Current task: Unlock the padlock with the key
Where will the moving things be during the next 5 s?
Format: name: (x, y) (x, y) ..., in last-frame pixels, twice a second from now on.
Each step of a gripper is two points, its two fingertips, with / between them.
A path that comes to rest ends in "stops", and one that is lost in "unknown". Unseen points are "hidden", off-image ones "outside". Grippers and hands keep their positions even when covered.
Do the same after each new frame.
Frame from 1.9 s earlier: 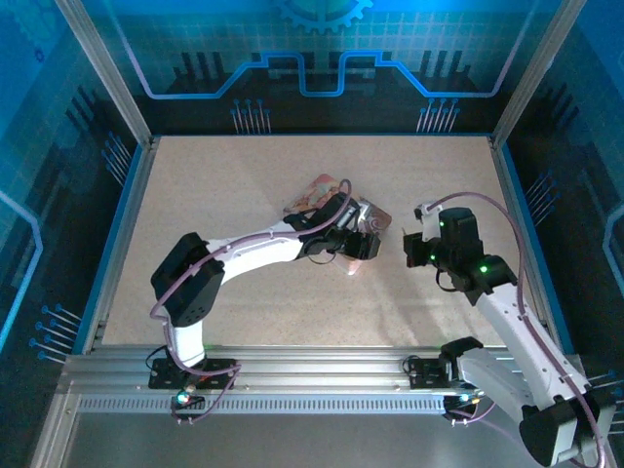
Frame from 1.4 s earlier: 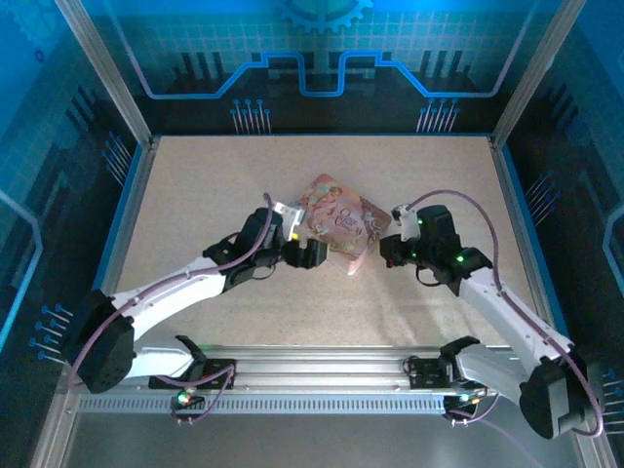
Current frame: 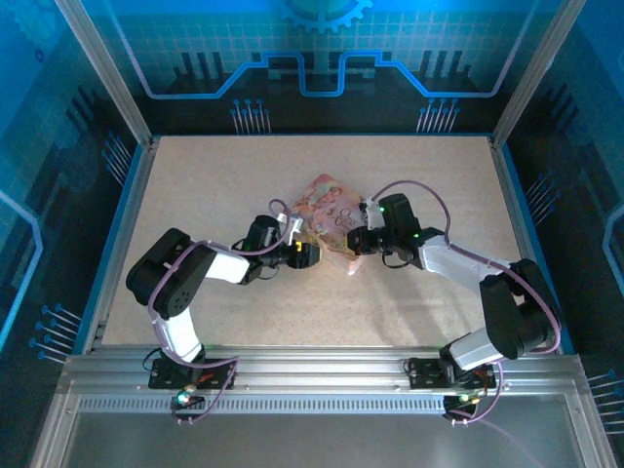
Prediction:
robot's left gripper: (306, 247)/(320, 252) (312, 249)/(323, 253) (316, 250)/(325, 254) (317, 251)/(325, 254) (317, 251)/(325, 253) (317, 251)/(324, 252) (320, 250)/(326, 251) (326, 252)/(331, 252) stops
robot's right gripper: (347, 240)/(347, 240) (347, 240)/(347, 240) (347, 240)/(347, 240) (347, 240)/(347, 240) (347, 240)/(347, 240) (349, 241)/(349, 241) (356, 247)/(356, 247) (349, 269)/(349, 269) (344, 270)/(345, 269) (343, 267)/(343, 267) (344, 264)/(345, 264)

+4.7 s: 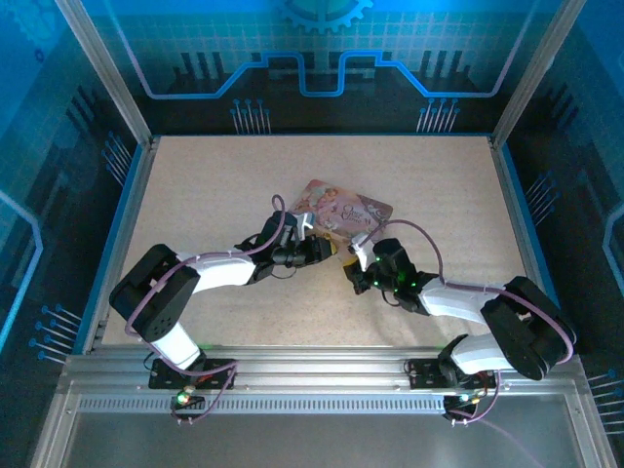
robot's right gripper: (345, 265)/(345, 265) (344, 264)/(344, 263) (341, 260)/(341, 260) (338, 258)/(339, 258) (338, 256)/(338, 256) stops

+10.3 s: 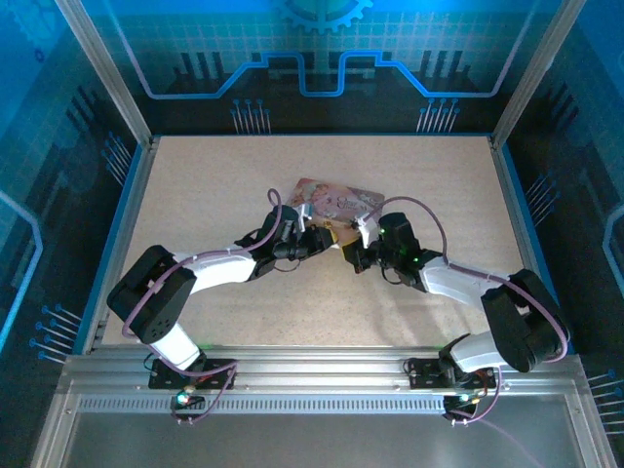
robot's left gripper: (331, 242)/(334, 241) (329, 240)/(332, 238) (329, 241)/(332, 239) (328, 240)/(332, 238) (328, 239)/(332, 237) (330, 239)/(333, 237) (332, 246)/(335, 244) (332, 251)/(337, 248) (331, 255)/(339, 250) (324, 258)/(335, 251) (320, 257)/(331, 247)

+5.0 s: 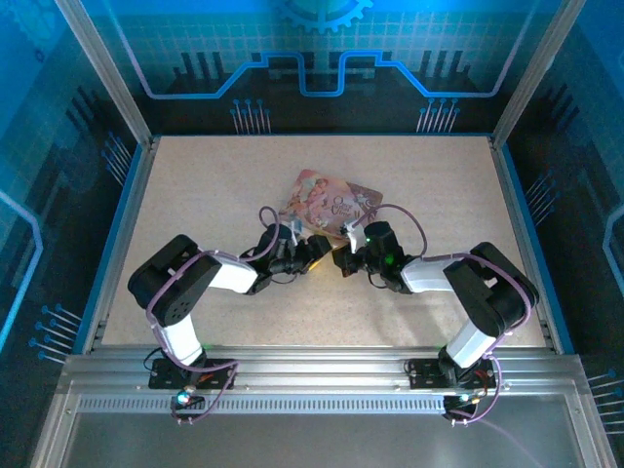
pink illustrated box: (330, 209) (328, 208) (328, 208) (327, 207) (327, 207) (327, 206) (327, 205) (327, 204) (322, 200) (317, 198) (315, 198)
robot's left gripper: (320, 257)/(331, 247) (314, 254)/(323, 244) (314, 256)/(323, 246) (318, 248)/(325, 239) (318, 248)/(324, 240) (319, 246)/(322, 241) (319, 245)/(322, 241) (319, 242)/(322, 238) (317, 239)/(320, 235) (314, 236)/(316, 232) (308, 240)/(315, 229)
robot's right gripper: (331, 252)/(332, 252) (330, 250)/(330, 250) (330, 250)/(330, 250) (329, 250)/(329, 250) (329, 250)/(329, 250) (328, 250)/(328, 250) (327, 249)/(327, 249) (326, 246)/(326, 246) (323, 242)/(323, 242) (319, 237)/(319, 237) (315, 236)/(315, 236)

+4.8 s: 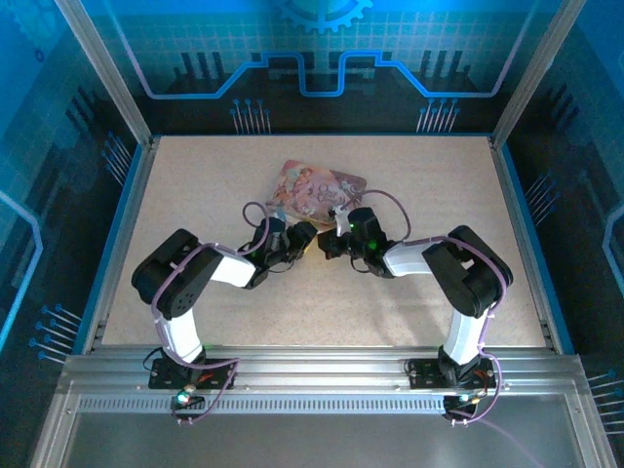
robot's left gripper: (311, 239)/(317, 230) (295, 240)/(302, 227) (293, 249)/(297, 237) (301, 252)/(304, 242) (305, 249)/(307, 240) (308, 243)/(309, 236) stops
robot's right gripper: (317, 237)/(317, 237) (316, 238)/(316, 238) (314, 244)/(314, 244) (313, 247)/(313, 247) (314, 247)/(314, 247) (311, 247)/(311, 247) (308, 245)/(314, 246) (316, 244)/(333, 238) (315, 270)/(322, 246) (308, 261)/(311, 245) (307, 253)/(308, 245)

